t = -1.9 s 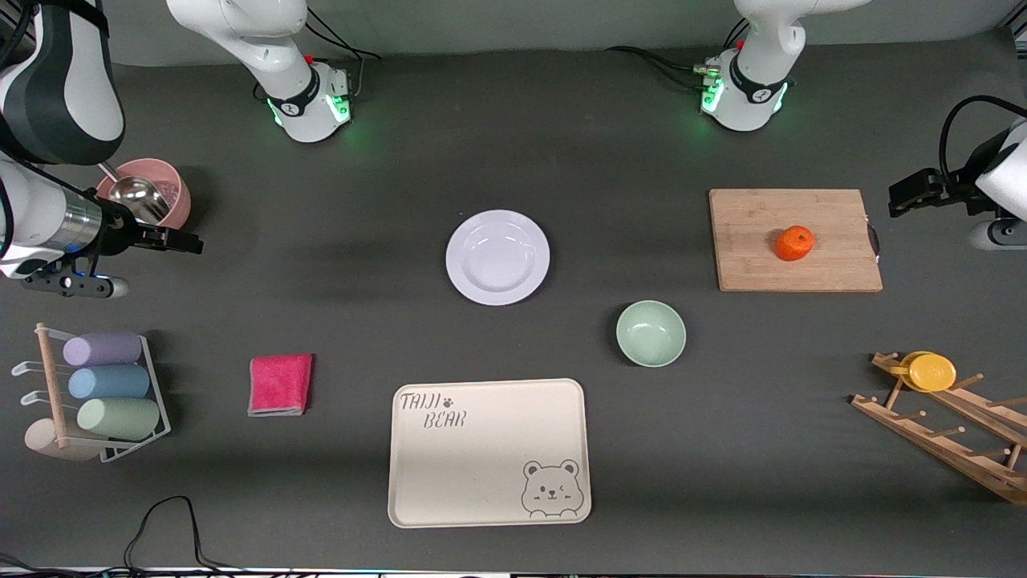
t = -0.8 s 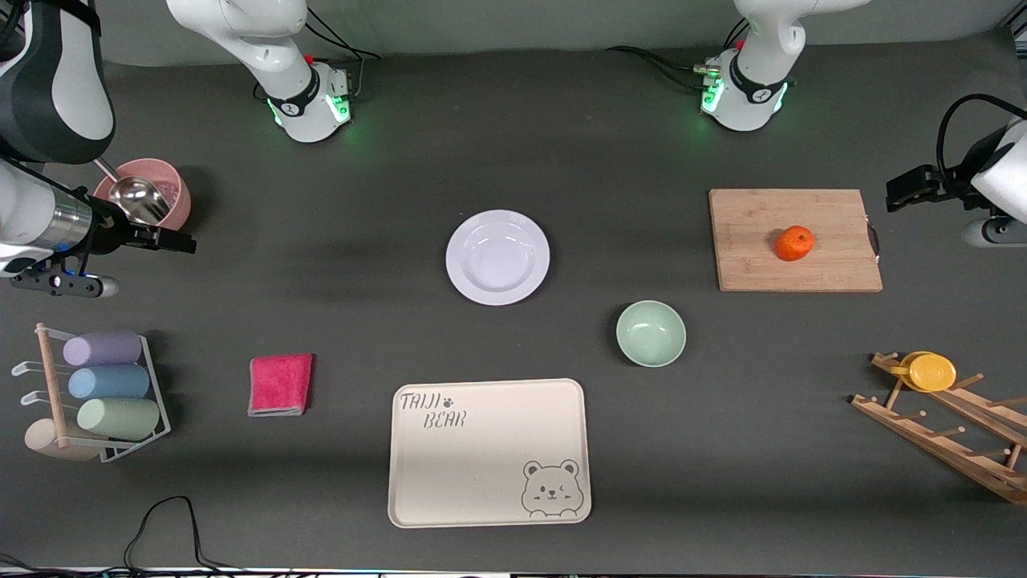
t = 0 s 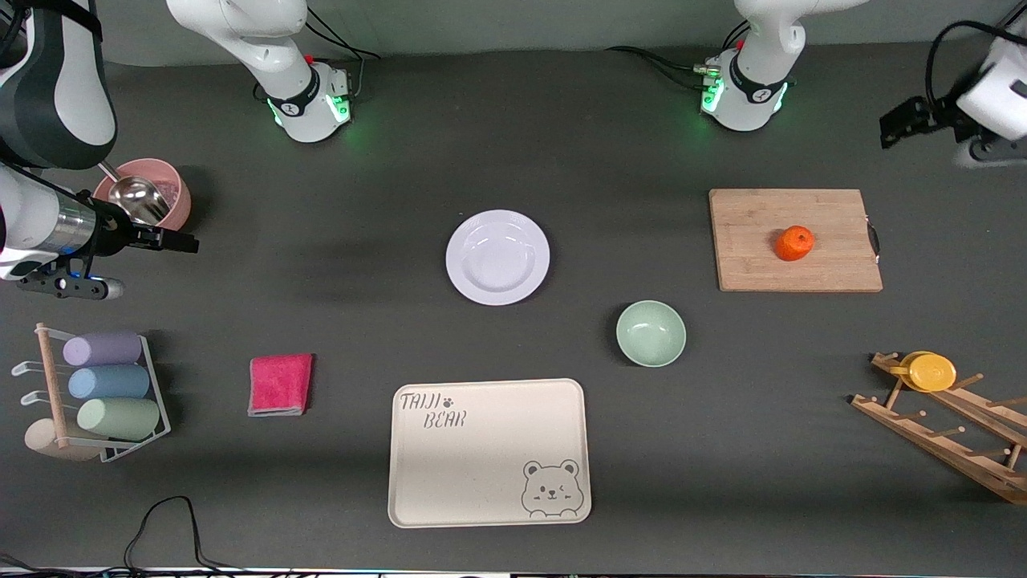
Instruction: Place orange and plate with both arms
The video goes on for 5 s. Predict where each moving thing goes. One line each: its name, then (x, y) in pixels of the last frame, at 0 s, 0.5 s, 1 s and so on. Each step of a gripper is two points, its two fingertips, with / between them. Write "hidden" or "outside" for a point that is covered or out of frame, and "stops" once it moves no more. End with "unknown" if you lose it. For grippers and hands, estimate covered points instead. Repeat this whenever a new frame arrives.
orange: (794, 242) (794, 242) (794, 242) (793, 243) (793, 244) (792, 244) (792, 245) (793, 246) (819, 236) (884, 215) (920, 201)
robot's left gripper: (885, 142)/(953, 136) (832, 154)/(889, 150) (796, 195)/(845, 193) (779, 224)/(824, 223) (777, 235)/(820, 236) (777, 239)/(820, 241) (775, 242)/(815, 244) (779, 244)/(810, 245) (795, 238)/(827, 239) (861, 216)/(901, 216) (922, 193)/(972, 192)
robot's right gripper: (145, 241)/(195, 247) (168, 248)/(216, 253) (189, 253)/(238, 256) (176, 249)/(226, 254) (183, 246)/(232, 251) (174, 259)/(224, 266) (178, 262)/(227, 270) (183, 263)/(232, 271) (185, 268)/(234, 276) (189, 266)/(236, 274) (214, 265)/(256, 273)

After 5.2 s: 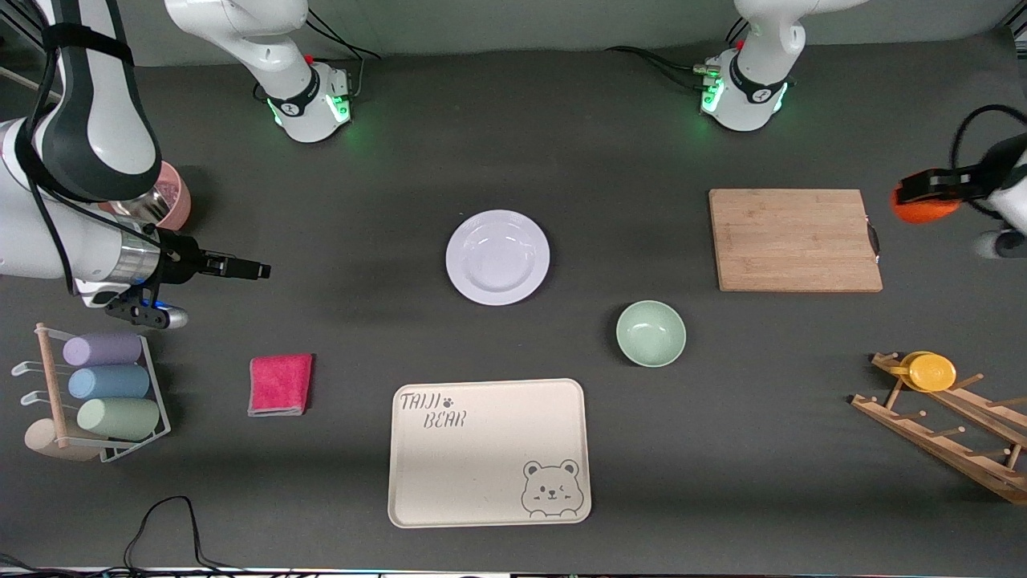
orange: (926, 198) (684, 213) hidden hidden hidden hidden hidden (499, 257) stops
robot's left gripper: (901, 197)/(950, 196) (661, 207)/(704, 198) (496, 220)/(531, 209) (474, 238)/(505, 229) (475, 255)/(505, 247) (480, 258)/(509, 251) (476, 259)/(513, 249) (481, 272)/(522, 260) (578, 307)/(627, 292) (734, 289)/(794, 275) (916, 253)/(987, 244)
robot's right gripper: (229, 264)/(268, 272) (248, 269)/(284, 277) (252, 271)/(289, 279) (252, 276)/(289, 283) (244, 282)/(281, 289) (249, 280)/(286, 288) (257, 274)/(294, 282) (261, 268)/(298, 275) (272, 270)/(308, 276) (319, 263)/(346, 264) (342, 268)/(362, 264)

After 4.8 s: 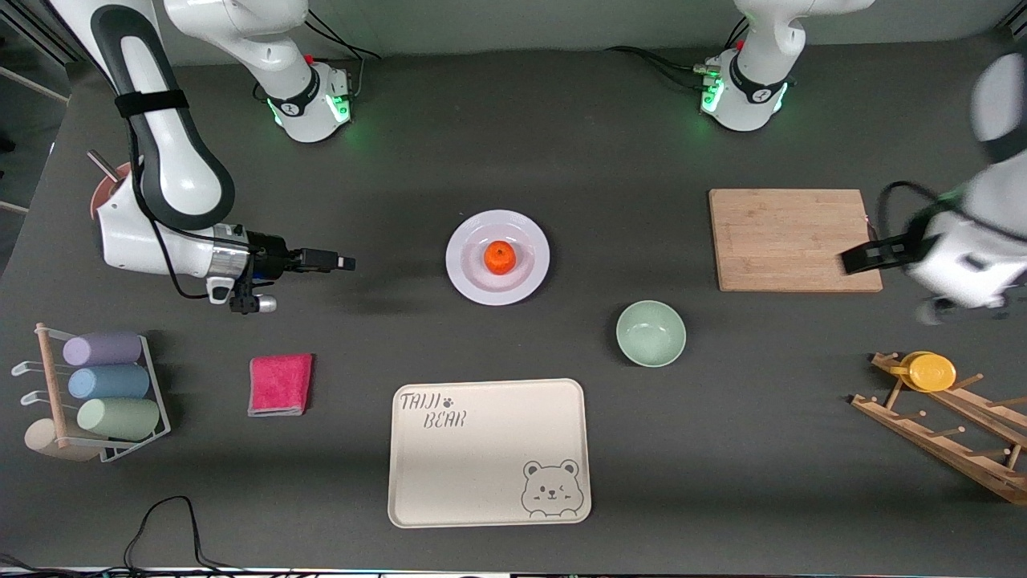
robot's left gripper: (841, 269)/(907, 258) (949, 229)/(1020, 219) (872, 214)/(936, 211) (878, 225)/(944, 222) (883, 239)/(950, 236) (881, 236)/(948, 233) (877, 237)/(944, 234) stops
robot's right gripper: (331, 267)/(354, 265) (358, 266)/(377, 260) (398, 266)/(416, 256) (420, 267)/(439, 256) (437, 268)/(458, 259) (446, 271)/(465, 262) (451, 269)/(468, 262) (462, 269)/(465, 267) (465, 269)/(467, 268) stops

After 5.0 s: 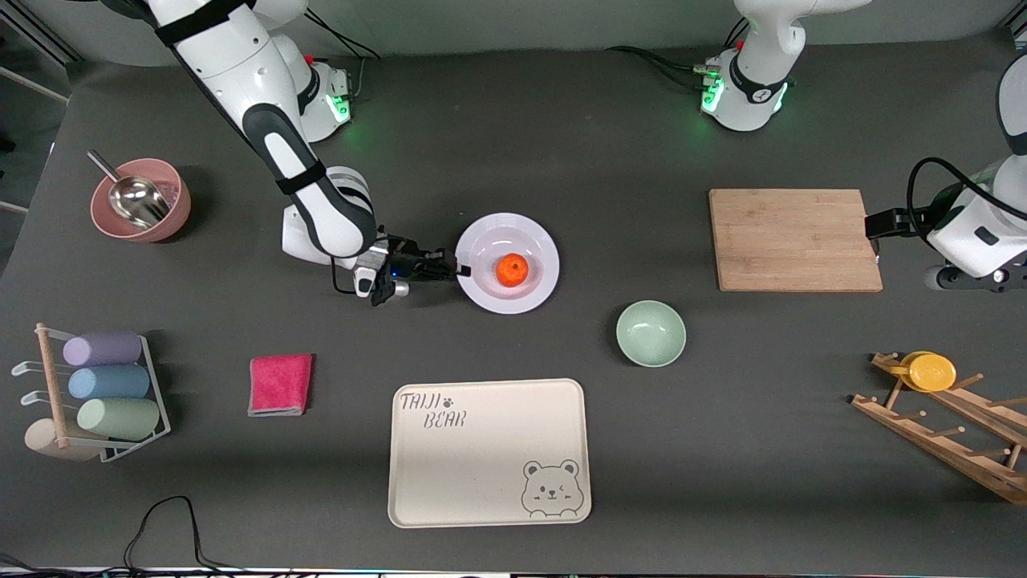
orange: (512, 270) (526, 282) (537, 295) (542, 324) (538, 368) (527, 401) (515, 417) (512, 429) (511, 437) stops
pale lavender plate: (507, 263) (514, 273) (523, 284) (527, 312) (522, 355) (509, 391) (497, 413) (493, 426) (493, 434) (494, 440) (493, 442)
robot's right gripper: (470, 273)/(472, 272) (478, 283)/(479, 283) (485, 296)/(486, 295) (489, 319)/(490, 319) (472, 376)/(473, 376) (463, 409)/(464, 409) (449, 428)/(450, 428) (452, 440)/(453, 440) (451, 447)/(452, 447) (444, 449)/(456, 449) (421, 447)/(452, 443)

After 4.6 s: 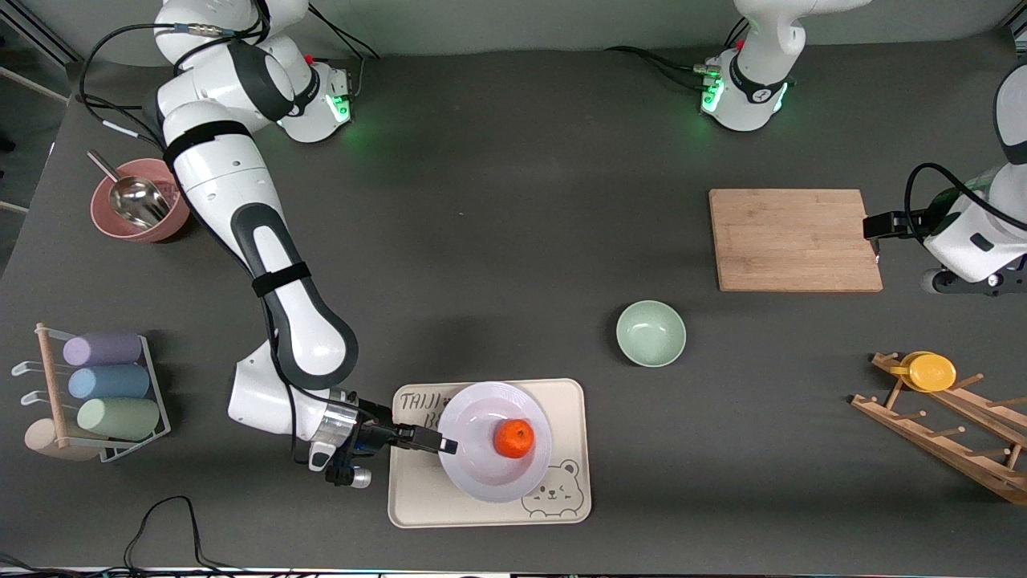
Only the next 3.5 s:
robot's left gripper: (870, 233)/(936, 231) (870, 234)/(935, 232) (870, 234)/(935, 232) (873, 237)/(938, 234) (890, 221)/(960, 217) (886, 208)/(955, 203) stops
robot's right gripper: (442, 449)/(457, 449) (419, 444)/(450, 440) (368, 420)/(405, 414) (290, 357)/(334, 351) (186, 290)/(236, 288) (167, 253)/(220, 252) (167, 253)/(219, 253) (151, 259)/(203, 262)

